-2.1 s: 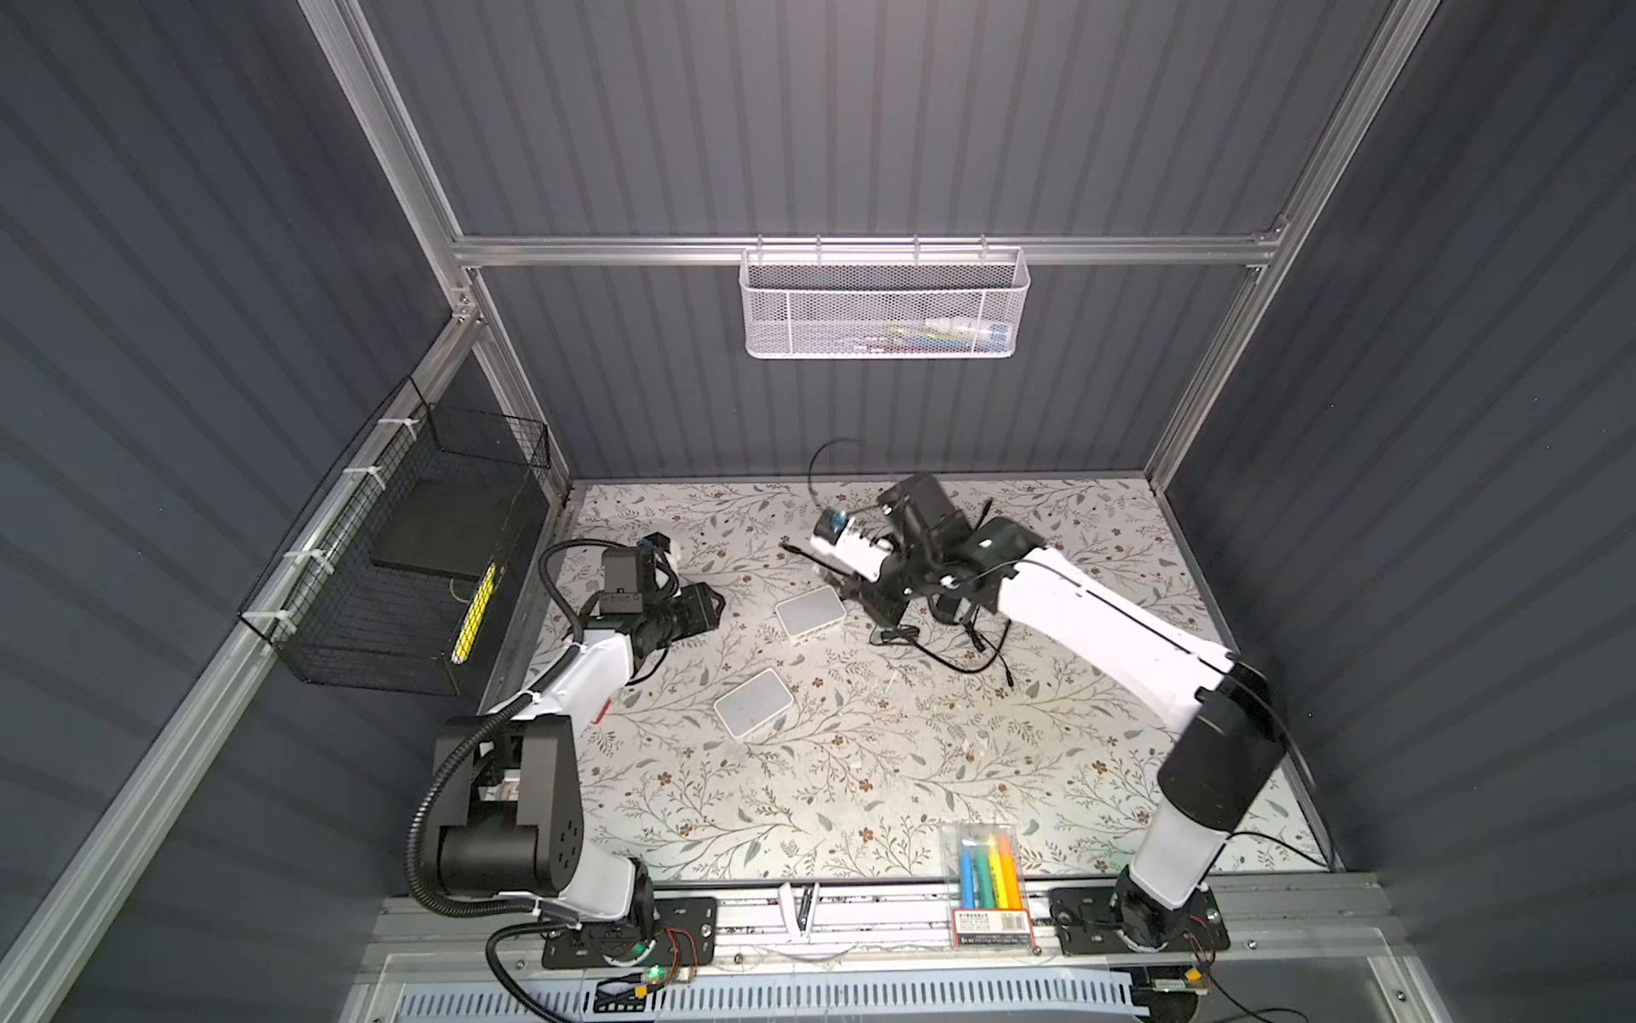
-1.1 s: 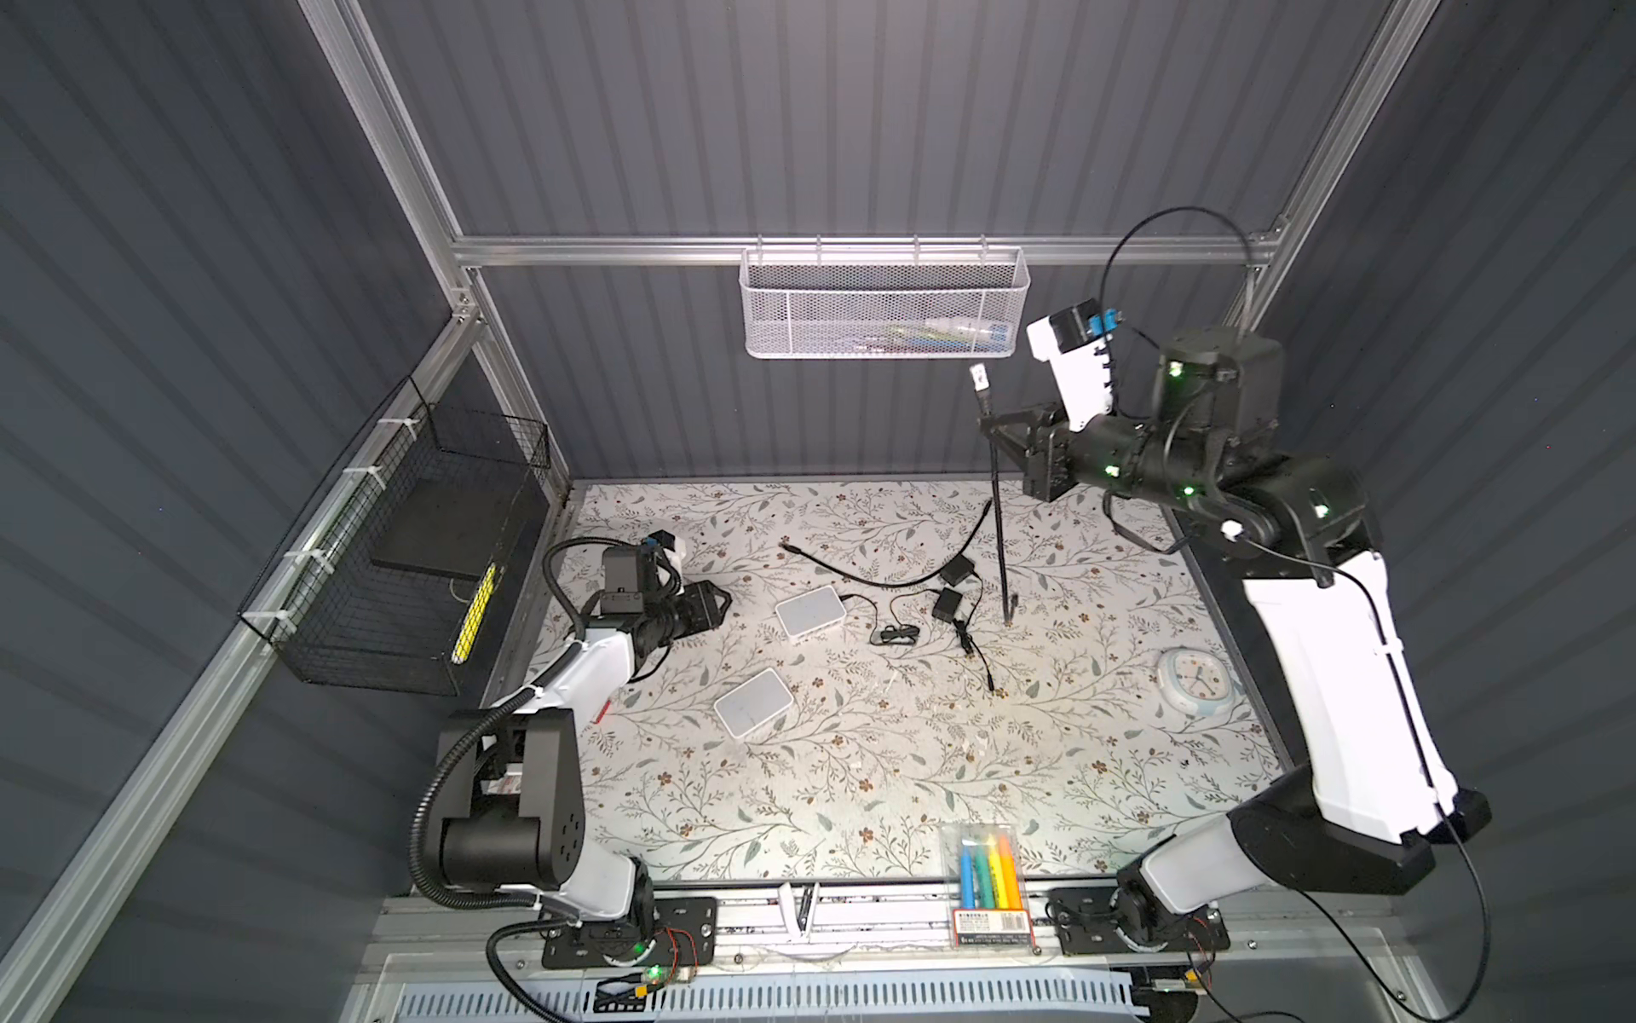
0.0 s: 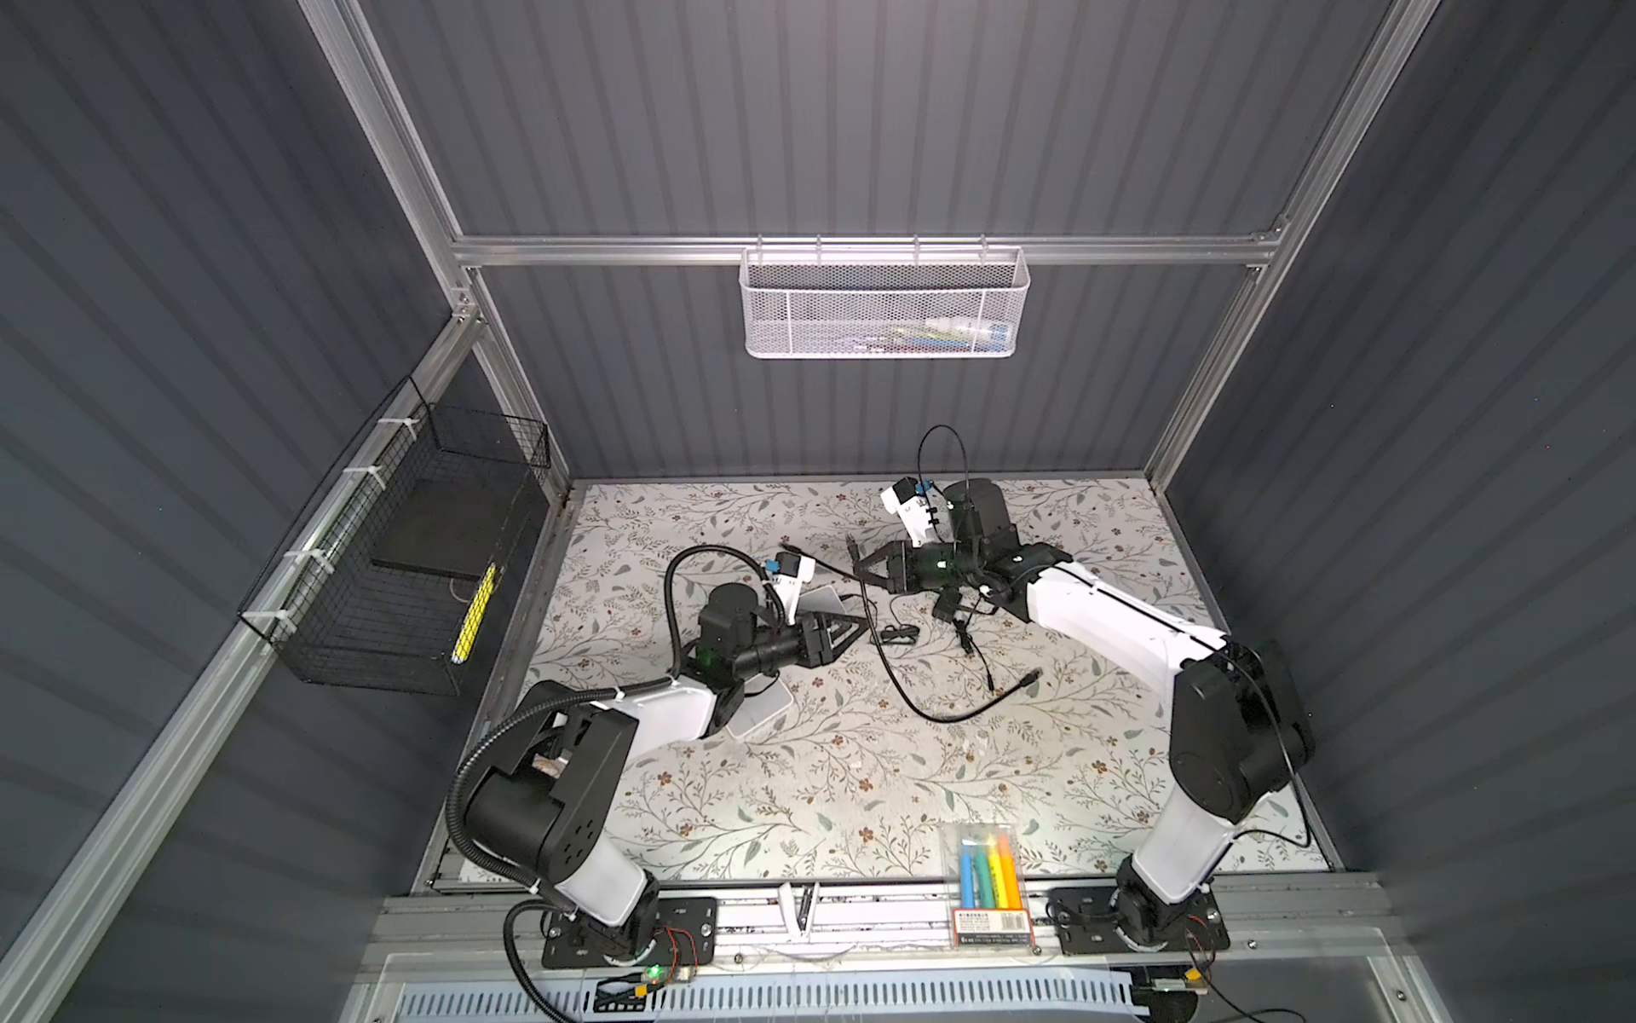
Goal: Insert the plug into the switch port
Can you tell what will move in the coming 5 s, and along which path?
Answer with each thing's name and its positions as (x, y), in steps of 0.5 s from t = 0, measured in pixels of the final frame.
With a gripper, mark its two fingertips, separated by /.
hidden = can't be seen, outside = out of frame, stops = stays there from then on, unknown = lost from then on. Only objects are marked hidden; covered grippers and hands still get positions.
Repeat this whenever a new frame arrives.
black ethernet cable: (918, 706) (918, 706) (916, 709) (914, 714) (913, 716) (913, 716) (944, 716) (965, 733) stops
robot's left gripper: (850, 619)/(865, 621) (866, 620)/(873, 621) (869, 621)/(870, 621) (867, 627)/(867, 627) (868, 633)/(869, 633) (870, 632)/(870, 632) (828, 609)/(844, 610) (770, 570)/(784, 567) (790, 570)/(801, 568) (800, 586)/(808, 584) (807, 588)/(816, 587)
robot's right gripper: (856, 570)/(857, 570) (852, 571)/(853, 571) (853, 573)/(855, 573) (860, 572)/(873, 568) (854, 571)/(867, 566) (853, 571)/(860, 569) (861, 587)/(865, 585) (853, 635)/(857, 633) stops

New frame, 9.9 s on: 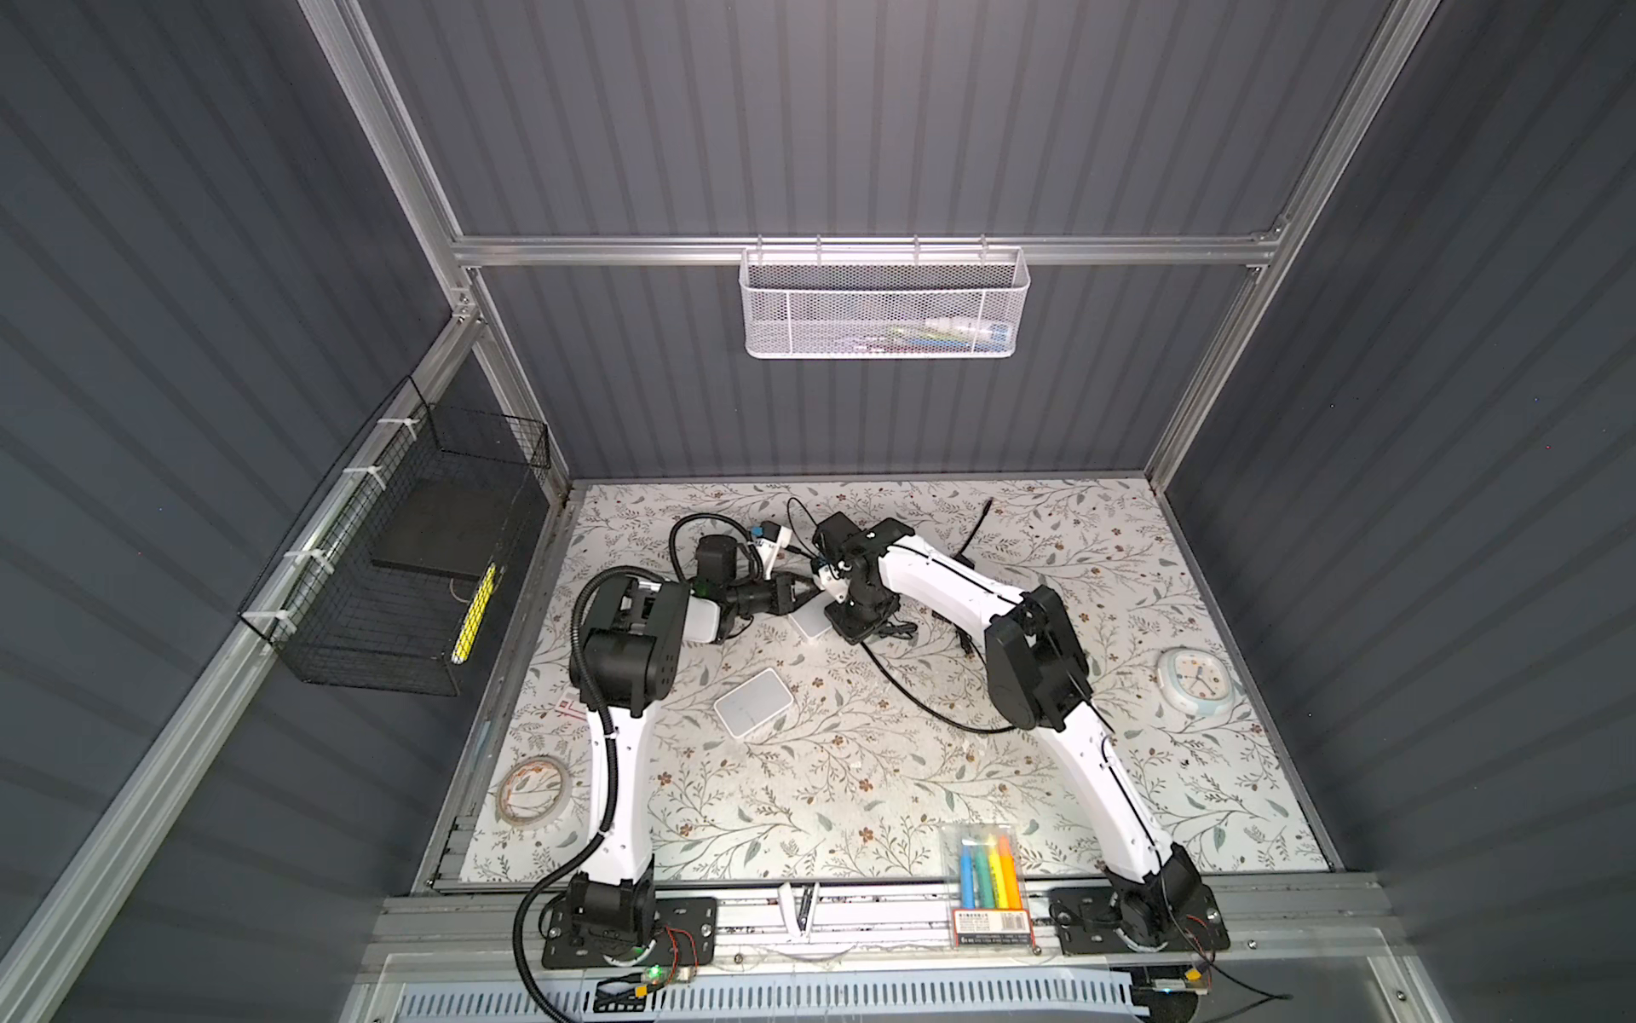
black ethernet cable: (969, 726) (969, 726) (969, 726) (971, 726) (971, 726) (971, 726) (971, 726) (968, 722) (951, 716) (920, 714) (925, 638)
white network switch: (818, 616) (818, 616) (821, 614) (823, 614) (823, 614) (825, 614) (826, 614) (819, 613) (790, 606) (760, 595) (810, 471)
black power adapter with cord: (889, 629) (889, 629) (889, 629) (889, 629) (889, 629) (889, 629) (889, 629) (887, 629) (873, 629) (858, 622) (910, 560)
robot's left gripper: (826, 587)/(829, 588) (827, 586)/(829, 586) (829, 585)/(832, 585) (831, 585)/(834, 586) (831, 585)/(834, 586) (831, 585)/(833, 585) (831, 586)/(834, 586) (807, 595)/(817, 595) (761, 581)/(783, 578) (700, 591)/(727, 583) (711, 597)/(734, 589)
robot's right gripper: (851, 638)/(855, 635) (852, 636)/(855, 633) (854, 634)/(858, 631) (855, 636)/(859, 633) (855, 634)/(859, 631) (855, 634)/(859, 632) (854, 632)/(858, 630) (848, 630)/(852, 628) (818, 626)/(822, 624) (796, 619)/(800, 616) (847, 508)/(852, 505)

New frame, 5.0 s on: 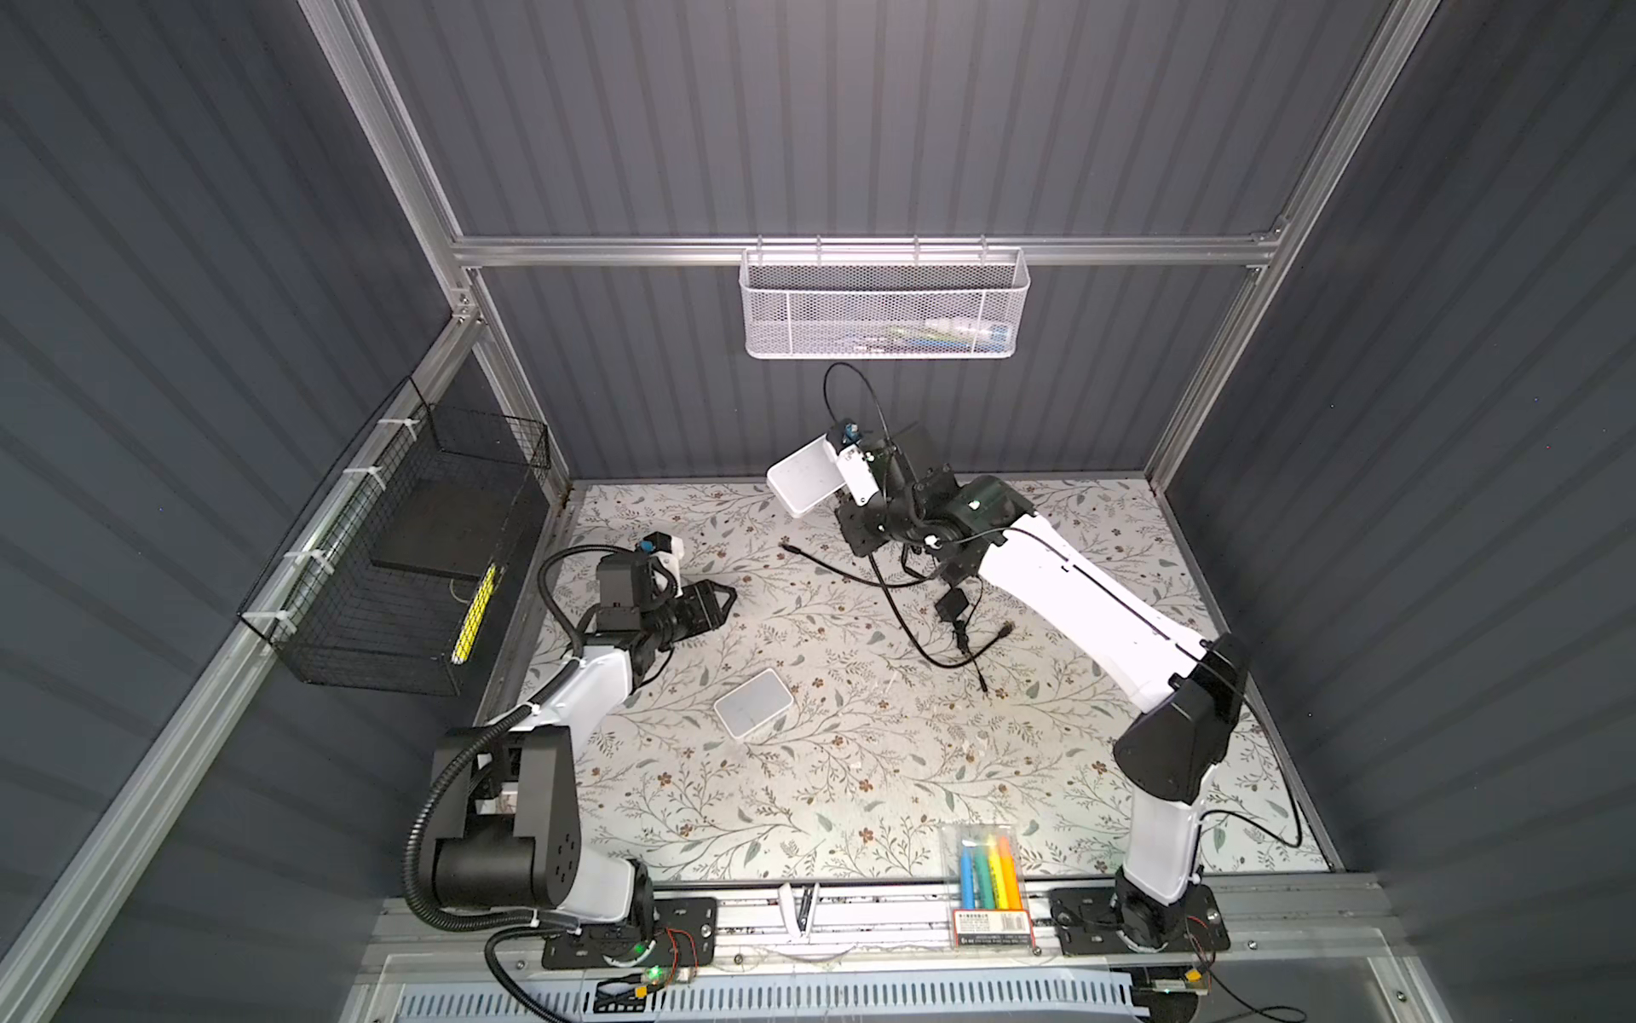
black ethernet cable: (923, 644) (954, 553) (1038, 554) (1089, 610) (1096, 652) (1094, 668) stops
white network switch: (805, 476) (880, 399) (972, 388) (1014, 444) (1013, 496) (1005, 523) (997, 552) (995, 551) (994, 550) hidden hidden
black power adapter with cord: (910, 560) (905, 553) (1021, 540) (1094, 556) (1105, 570) hidden hidden (1089, 570) stops
robot's left gripper: (711, 597)/(734, 589) (720, 604)/(742, 597) (744, 601)/(765, 595) (749, 601)/(771, 596) (754, 603)/(775, 599) (755, 613)/(777, 609) (758, 622)/(779, 618) (756, 626)/(778, 622) (746, 617)/(769, 613) (729, 612)/(752, 608) (734, 613)/(756, 609)
robot's right gripper: (843, 511)/(848, 508) (916, 441)/(922, 438) (1023, 409)/(1029, 407) (1052, 469)/(1058, 467) (1059, 517)/(1064, 516) (1030, 559)/(1035, 558) (1023, 587)/(1028, 585) (1014, 584)/(1037, 575) (954, 512)/(980, 506) (948, 586)/(975, 577) (950, 644)/(977, 635)

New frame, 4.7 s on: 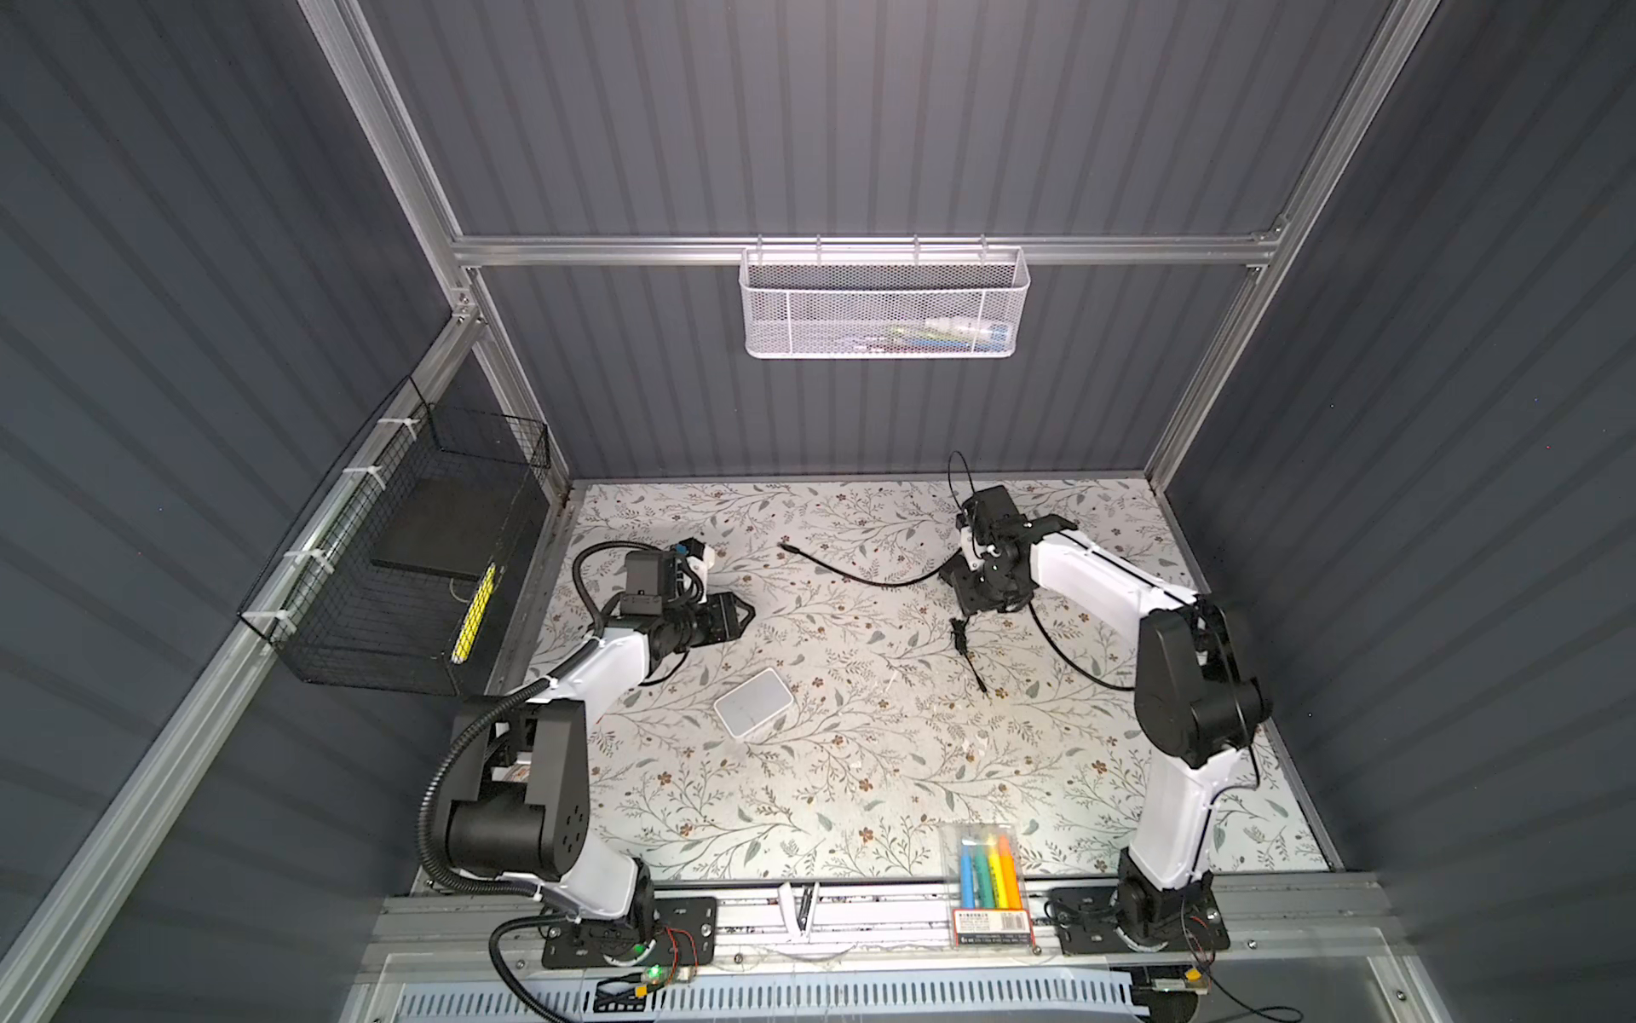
black power adapter with cord: (964, 611) (965, 617) (966, 618) (964, 610) (961, 611) (960, 608) (957, 601) (955, 611) (953, 631) (951, 651) (949, 658)
robot's left gripper: (730, 612)/(753, 608) (740, 615)/(763, 612) (759, 632)/(782, 631) (851, 643)/(872, 649) (905, 635)/(921, 640) (929, 629)/(931, 630) (928, 631)/(930, 632) (914, 647)/(915, 648) (899, 670)/(900, 672) stops
robot's right gripper: (961, 605)/(989, 598) (945, 661)/(967, 654) (952, 661)/(952, 661) (917, 591)/(917, 591) (912, 590)/(912, 590) (912, 594)/(912, 594) (920, 598)/(936, 605) (962, 634)/(979, 622) (926, 673)/(935, 647) (913, 663)/(919, 637) (906, 654)/(907, 647)

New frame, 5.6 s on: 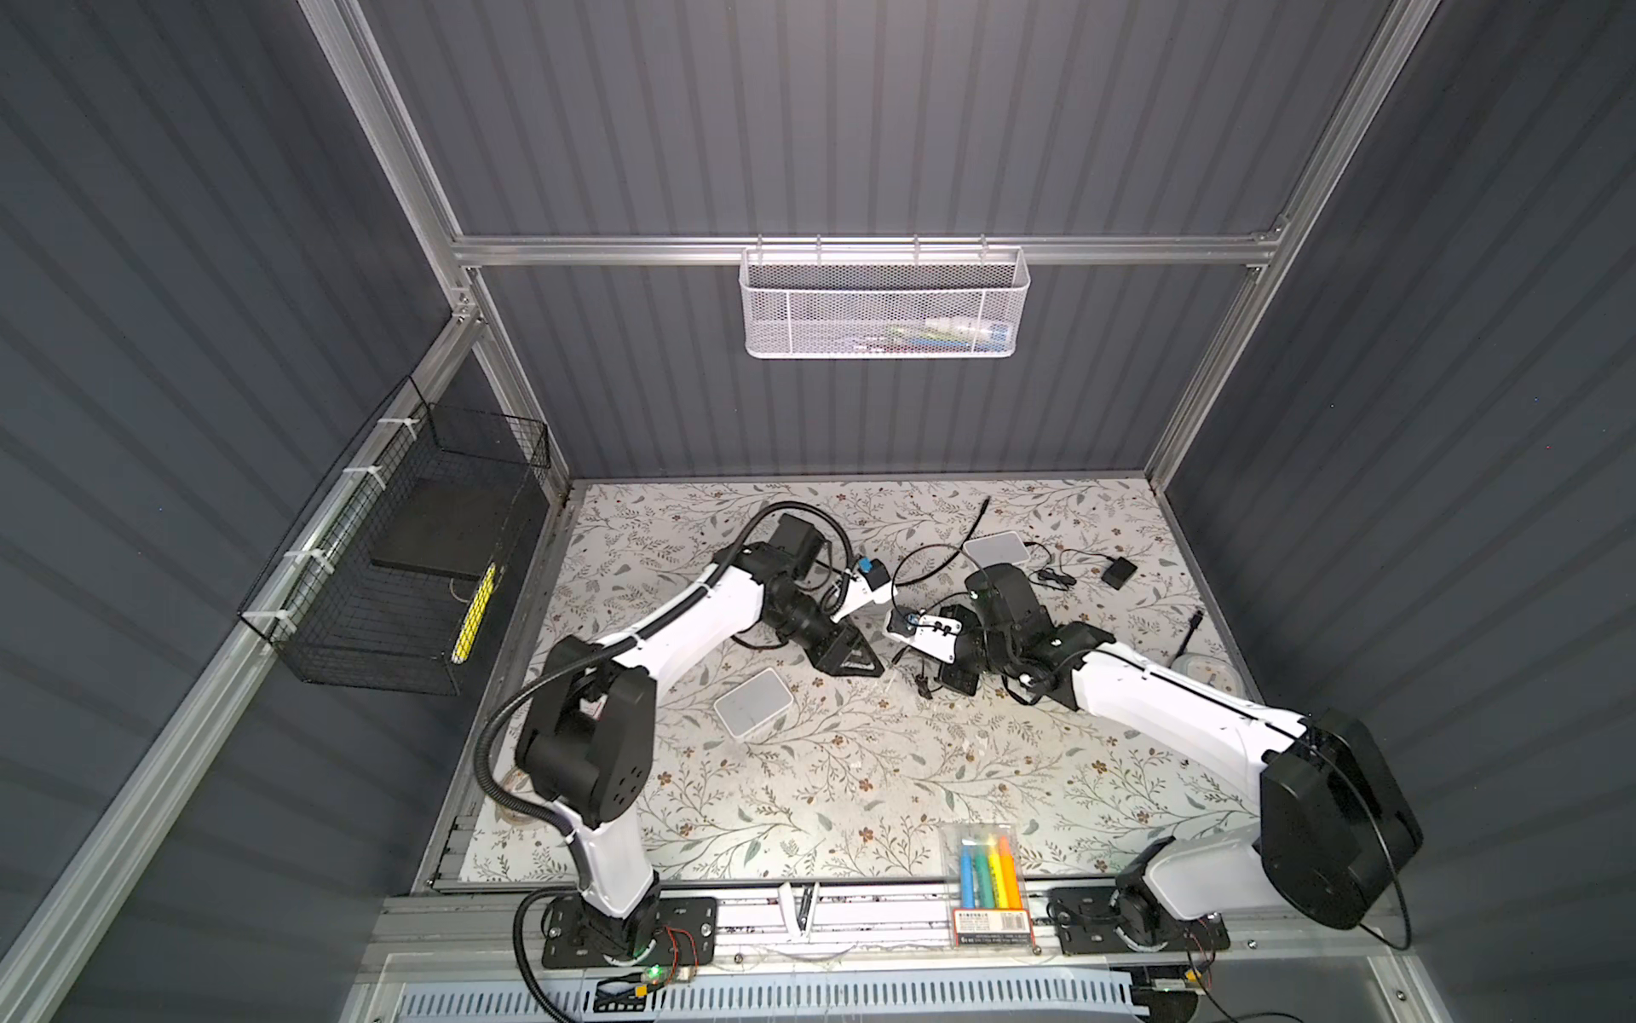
robot's left gripper: (872, 658)/(880, 670) (866, 644)/(876, 652) (879, 626)/(887, 630) (882, 628)/(886, 630) (882, 632)/(883, 633) (884, 643)/(885, 643) (879, 665)/(879, 666) (879, 664)/(879, 665) (820, 633)/(850, 662) (727, 645)/(771, 692) (737, 669)/(766, 721)
robot's right gripper: (914, 650)/(914, 650) (924, 638)/(924, 638) (913, 630)/(913, 630) (909, 629)/(909, 629) (908, 638)/(917, 624) (918, 668)/(924, 645) (893, 667)/(895, 648) (885, 667)/(885, 660) (899, 660)/(899, 658) (915, 643)/(916, 641) (915, 645)/(915, 642)

